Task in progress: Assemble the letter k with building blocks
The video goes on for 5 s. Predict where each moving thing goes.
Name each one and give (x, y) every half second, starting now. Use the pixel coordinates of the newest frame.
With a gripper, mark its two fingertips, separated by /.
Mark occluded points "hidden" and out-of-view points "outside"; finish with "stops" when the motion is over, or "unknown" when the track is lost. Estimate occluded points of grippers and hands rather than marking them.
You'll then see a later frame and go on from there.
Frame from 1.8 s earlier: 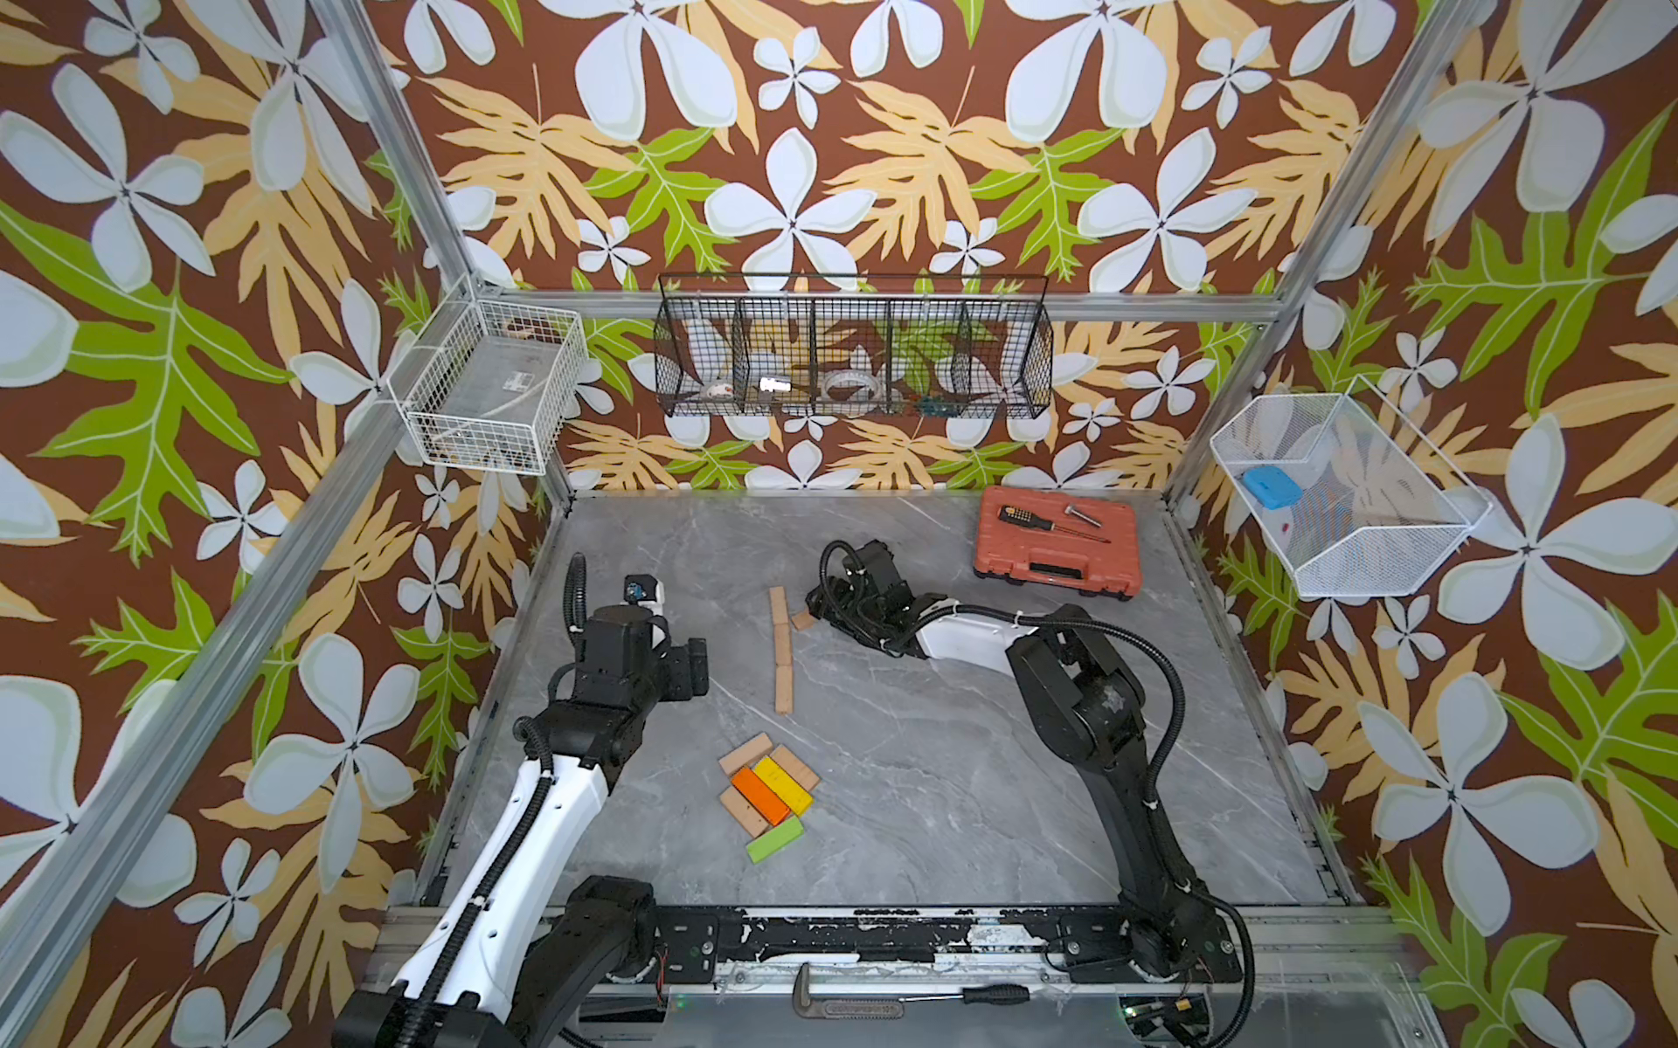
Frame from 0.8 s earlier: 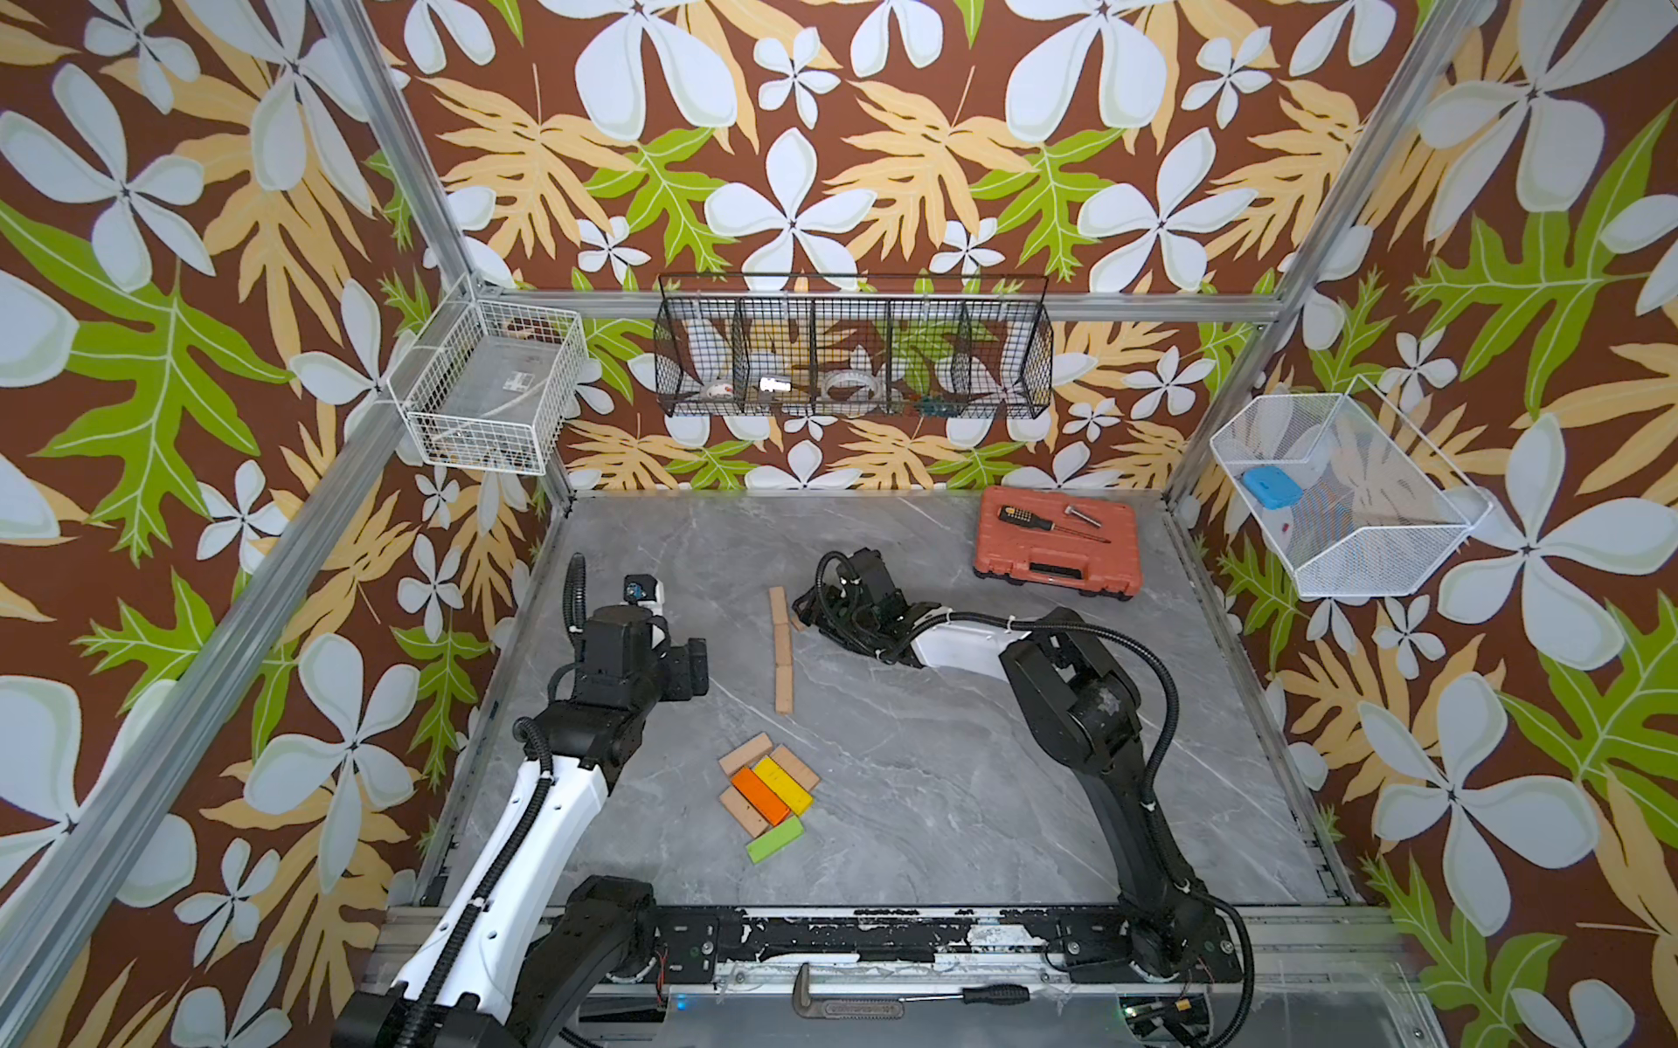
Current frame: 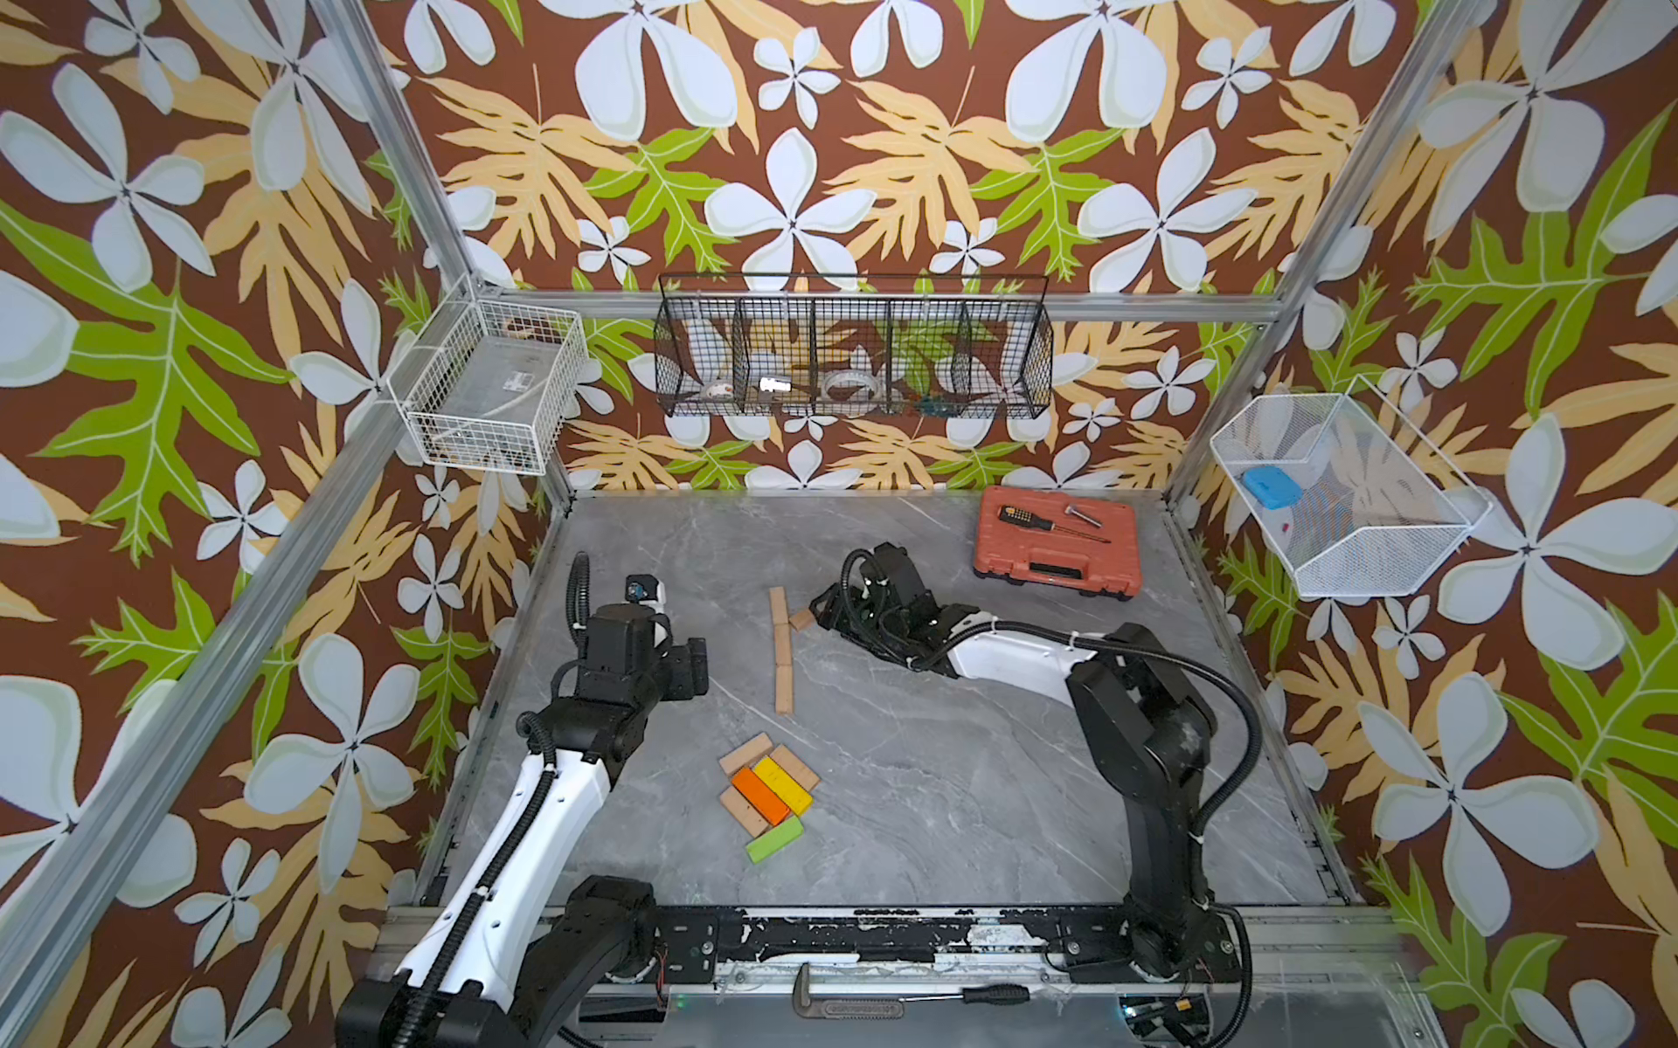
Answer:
robot's left gripper: (642, 650)/(701, 648) (749, 665)/(795, 671) (804, 744)/(847, 734) (781, 815)/(814, 792) (760, 824)/(805, 828) (770, 828)/(815, 842) (787, 833)/(829, 845) (767, 855)/(809, 865) (777, 863)/(811, 872) (866, 823)/(883, 824) (871, 708)/(886, 702)
robot's right gripper: (812, 605)/(841, 621) (909, 609)/(950, 610) (940, 628)/(981, 630) (944, 633)/(984, 636) (942, 638)/(981, 640) (941, 635)/(980, 638) (941, 638)/(980, 642) (937, 639)/(975, 643) (938, 640)/(976, 645) (955, 629)/(995, 634) (1037, 614)/(1077, 632)

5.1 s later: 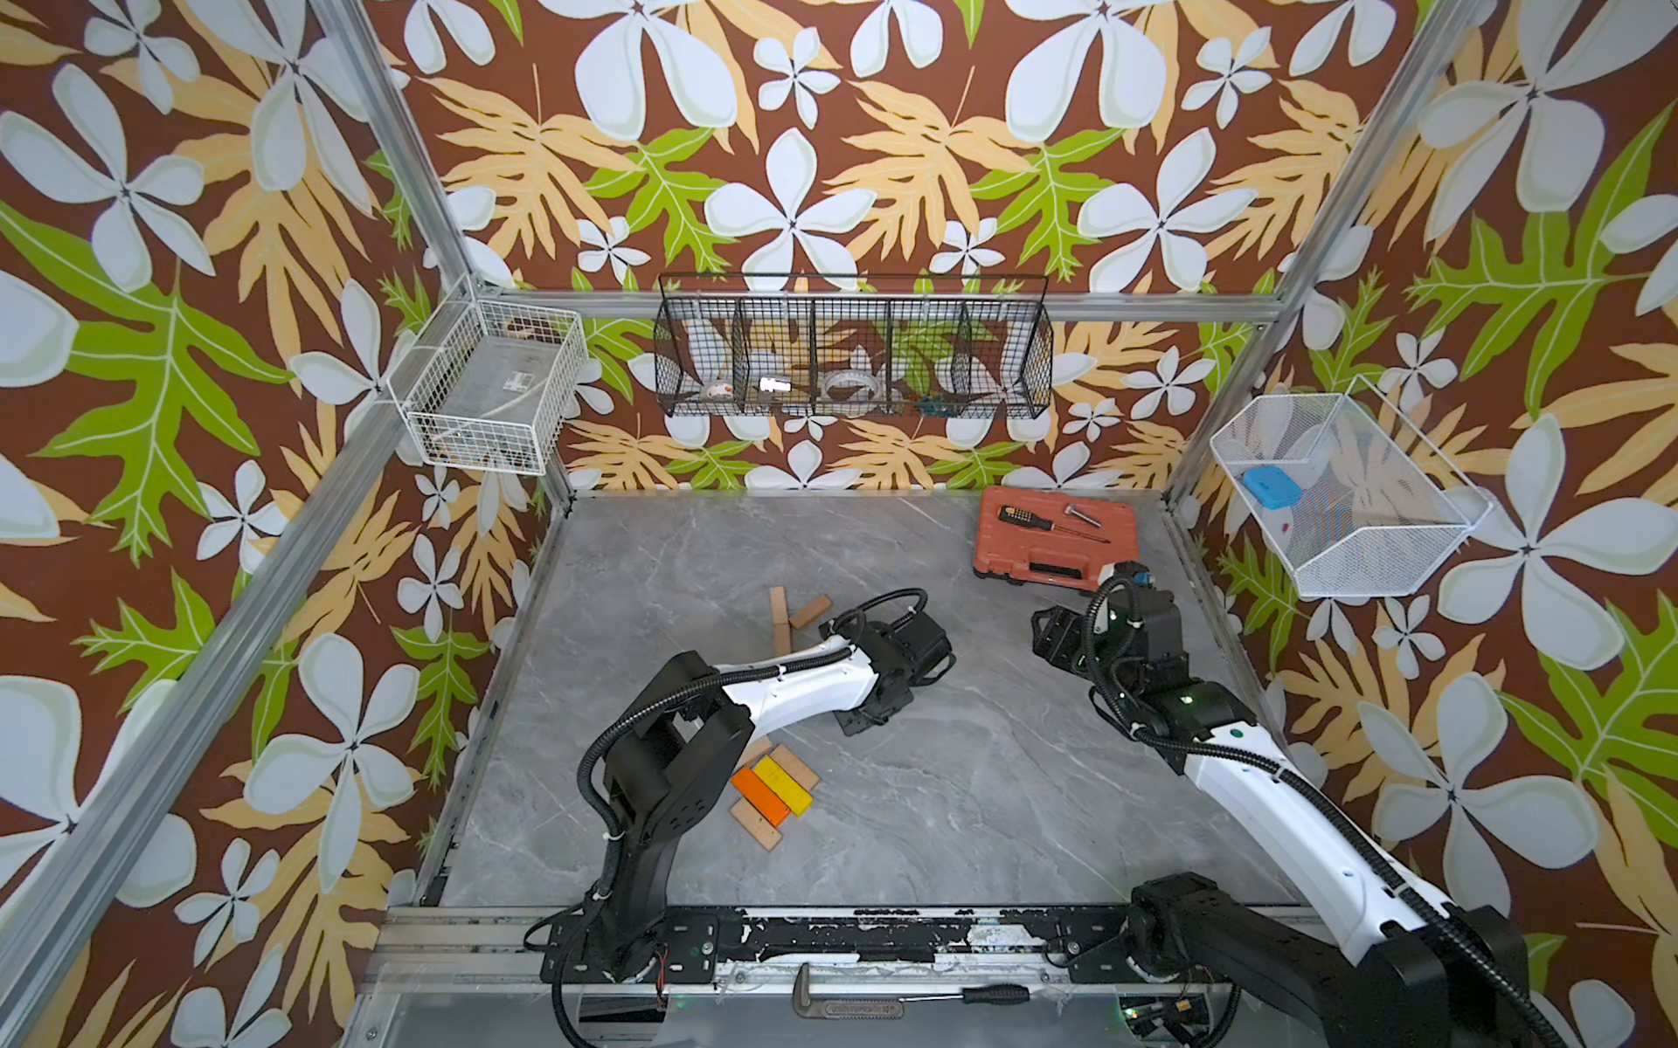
robot's left gripper: (858, 713)/(872, 705) (848, 729)/(865, 718) (838, 690)/(869, 669) (670, 640)/(720, 617) (656, 632)/(720, 621) (647, 635)/(712, 625) stops
robot's right gripper: (1035, 616)/(1074, 634) (1029, 619)/(1068, 636) (1012, 612)/(1051, 622) (867, 694)/(900, 668) (845, 728)/(872, 701) (842, 727)/(855, 712) (834, 696)/(843, 686) (814, 679)/(824, 669) stops

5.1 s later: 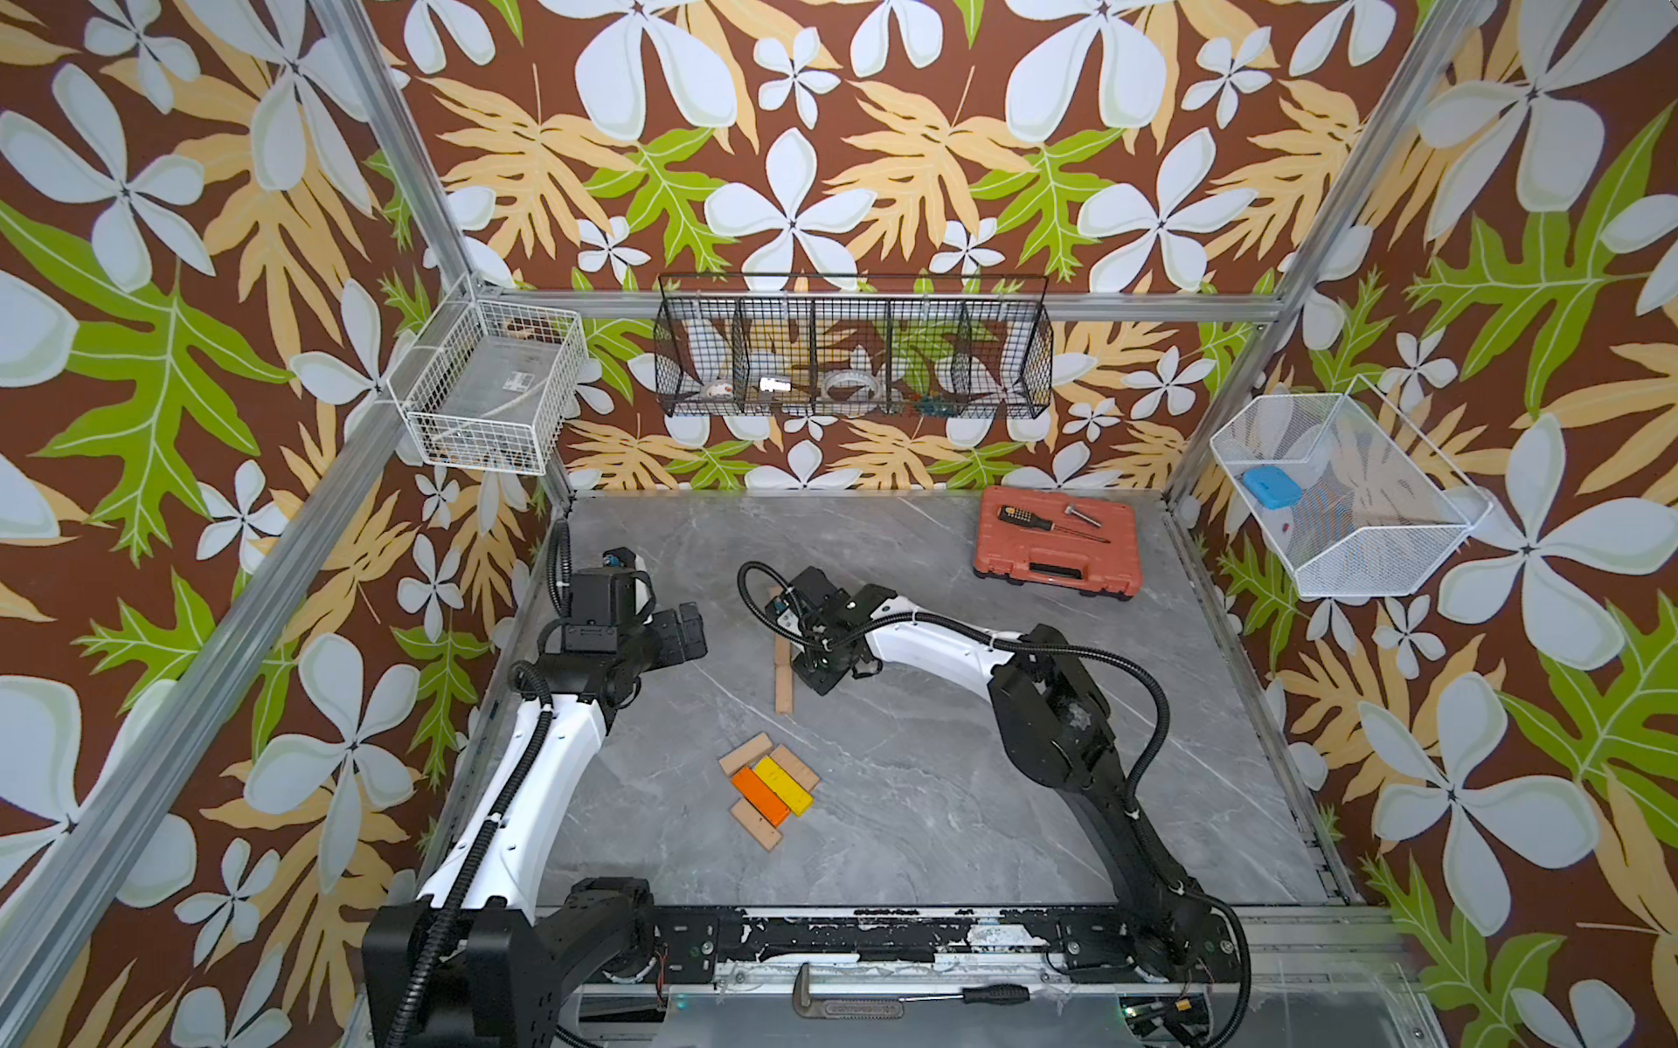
robot's left gripper: (634, 636)/(699, 621) (634, 637)/(698, 621) (634, 637)/(698, 620) (646, 646)/(700, 630) (735, 726)/(785, 717) (711, 753)/(765, 748) (709, 751)/(759, 747) (715, 753)/(743, 750) (724, 720)/(741, 718) (867, 584)/(883, 582) (899, 605)/(913, 602)
robot's right gripper: (809, 680)/(819, 669) (807, 681)/(821, 666) (810, 681)/(828, 661) (867, 613)/(897, 600) (944, 601)/(983, 601) (939, 600)/(976, 599) (934, 596)/(971, 596) (933, 597)/(969, 597) (939, 593)/(976, 593) (1030, 603)/(1078, 614) (1035, 614)/(1084, 625)

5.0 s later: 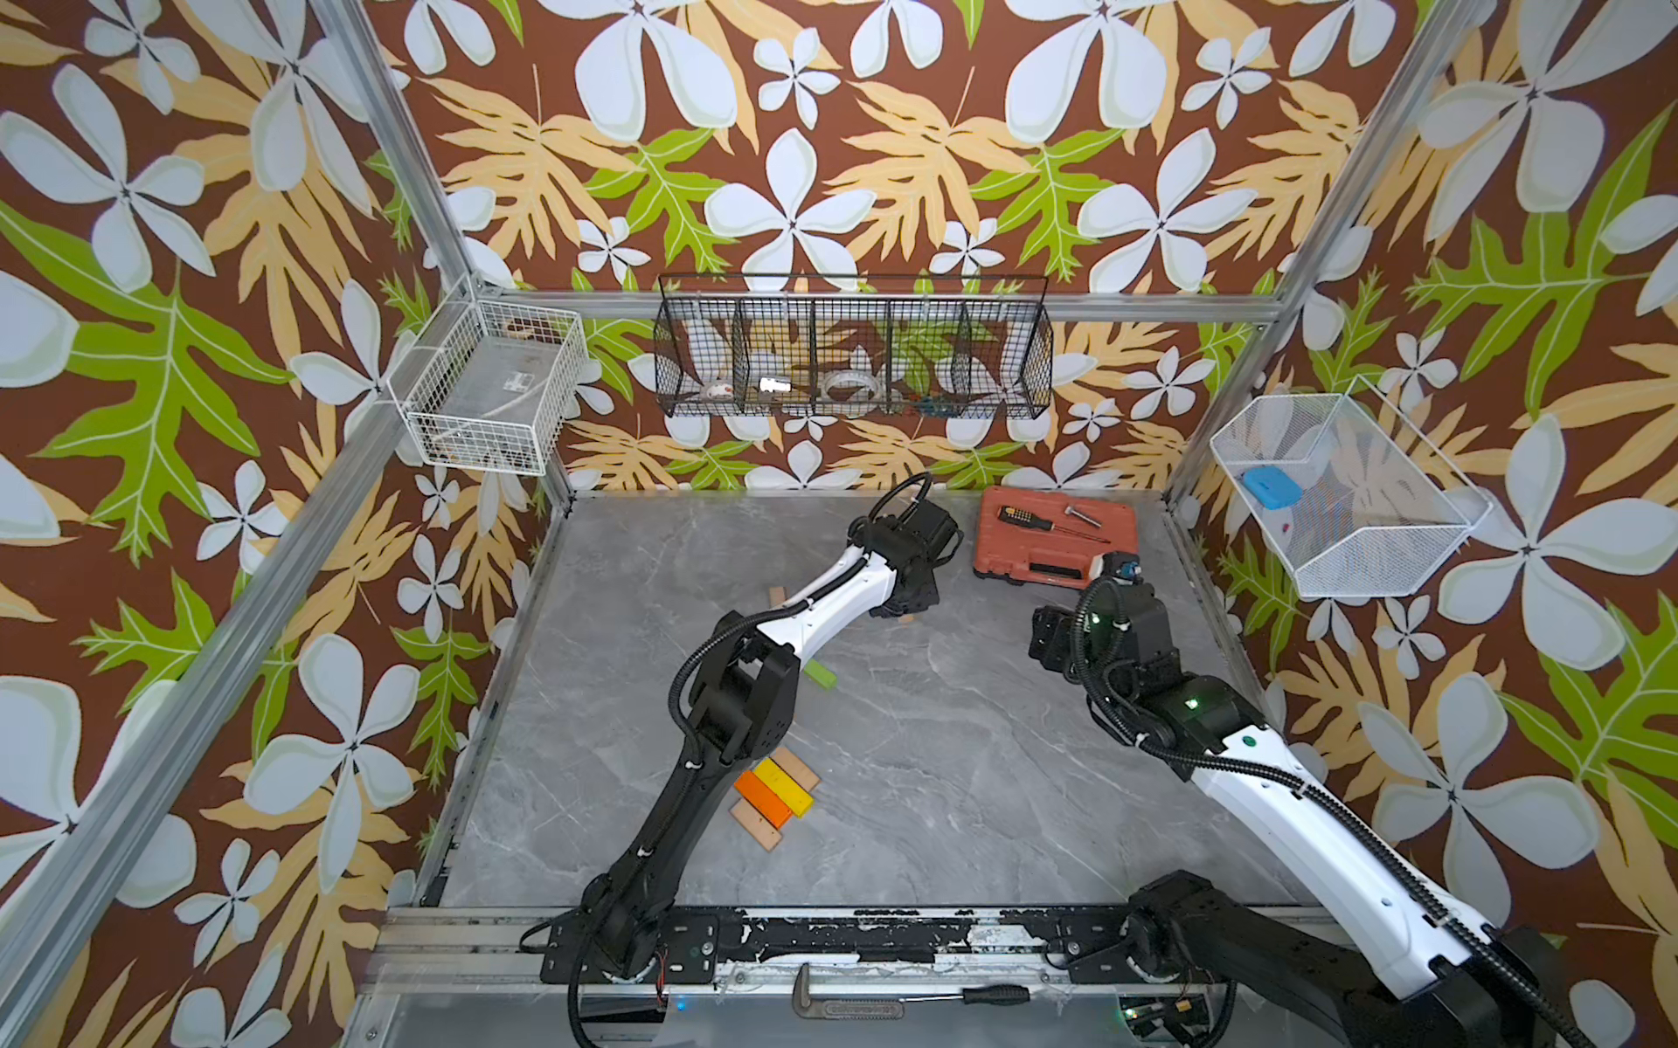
plain wooden block: (794, 768) (794, 768) (794, 768) (794, 768) (794, 768) (794, 768) (794, 768) hidden hidden hidden (871, 671)
robot's left gripper: (898, 603)/(913, 600) (902, 614)/(916, 612) (901, 615)/(916, 613) (899, 598)/(929, 593) (818, 569)/(852, 559) (676, 634)/(709, 619) (635, 694)/(692, 669) (631, 696)/(694, 668) (634, 698)/(694, 671) (642, 700)/(703, 675) (681, 699)/(748, 682)
robot's right gripper: (1036, 613)/(1085, 625) (1031, 616)/(1079, 627) (1030, 615)/(1078, 626) (1033, 612)/(1081, 624) (1004, 616)/(1049, 621) (858, 688)/(895, 667) (791, 765)/(820, 737) (789, 775)/(816, 749) (797, 772)/(816, 753) (804, 764)/(816, 753) (862, 690)/(876, 685)

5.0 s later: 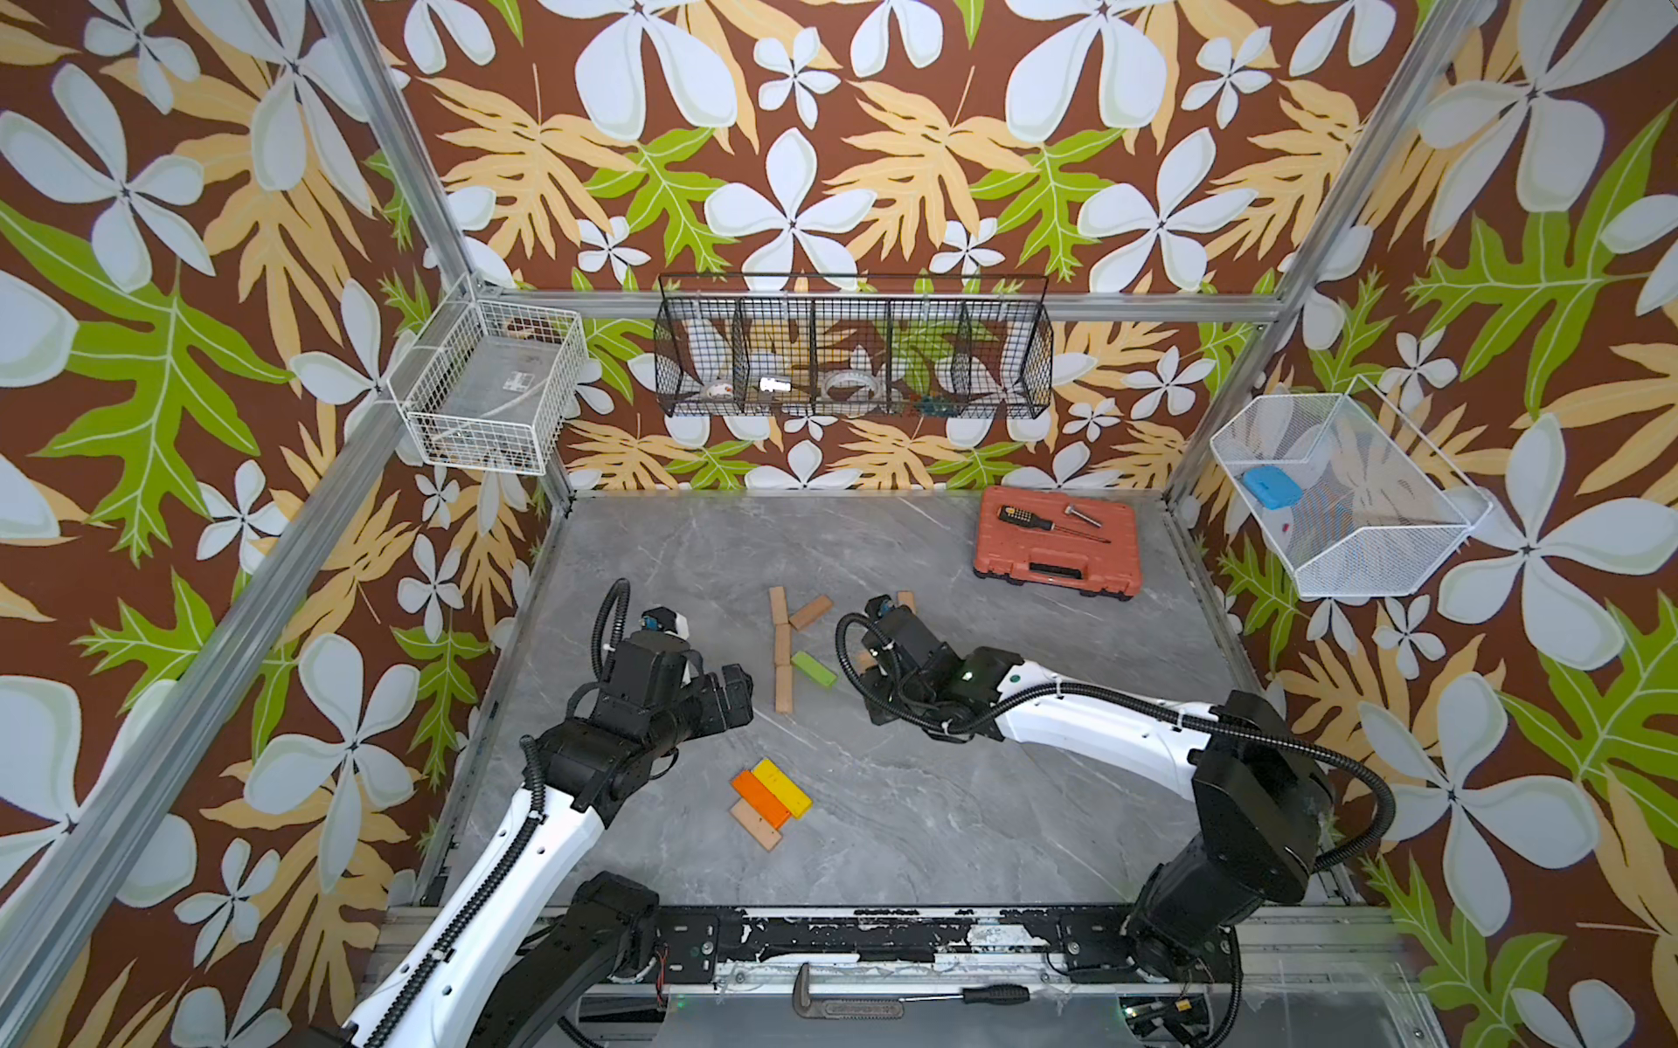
plain wooden block: (871, 671) hidden hidden hidden hidden hidden hidden hidden (912, 652) hidden (912, 652)
robot's left gripper: (683, 698)/(750, 682) (689, 695)/(755, 680) (689, 695)/(755, 680) (690, 695)/(756, 680) (690, 697)/(756, 682) (690, 697)/(756, 683) (690, 698)/(756, 684) (690, 699)/(756, 684) (690, 700)/(756, 685) (672, 698)/(735, 674) (591, 683)/(641, 642)
robot's right gripper: (868, 685)/(882, 680) (910, 661)/(924, 660) (907, 663)/(922, 662) (900, 662)/(920, 661) (900, 654)/(923, 652) (901, 655)/(923, 653) (904, 655)/(923, 654) (906, 654)/(923, 653) (901, 638)/(924, 638) (872, 675)/(896, 670) (748, 807)/(769, 789)

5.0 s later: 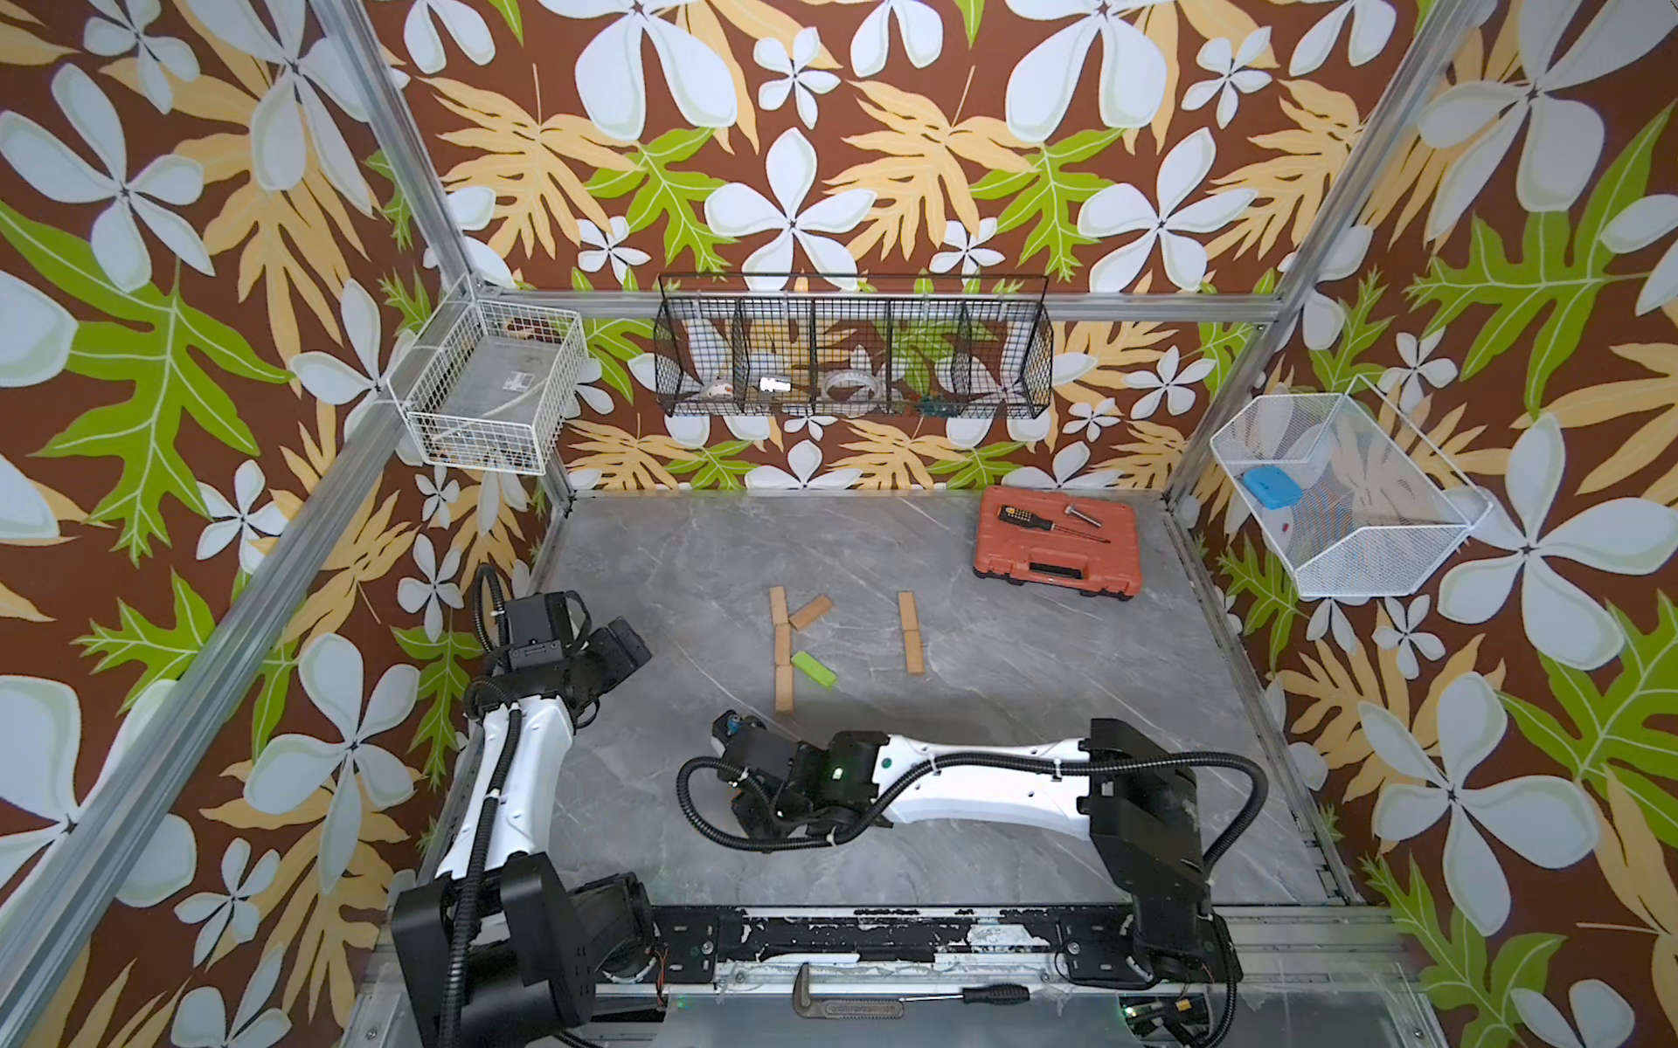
robot's left gripper: (591, 682)/(641, 642) (596, 679)/(646, 641) (599, 680)/(649, 643) (602, 683)/(651, 646) (602, 683)/(651, 646) (615, 674)/(664, 641) (723, 636)/(774, 627) (741, 631)/(793, 635) (726, 638)/(782, 640) stops
robot's right gripper: (743, 813)/(764, 794) (751, 851)/(775, 827) (754, 843)/(772, 826) (767, 848)/(787, 829) (763, 849)/(777, 835) (803, 761)/(818, 752) (921, 695)/(936, 693) (922, 713)/(937, 711) stops

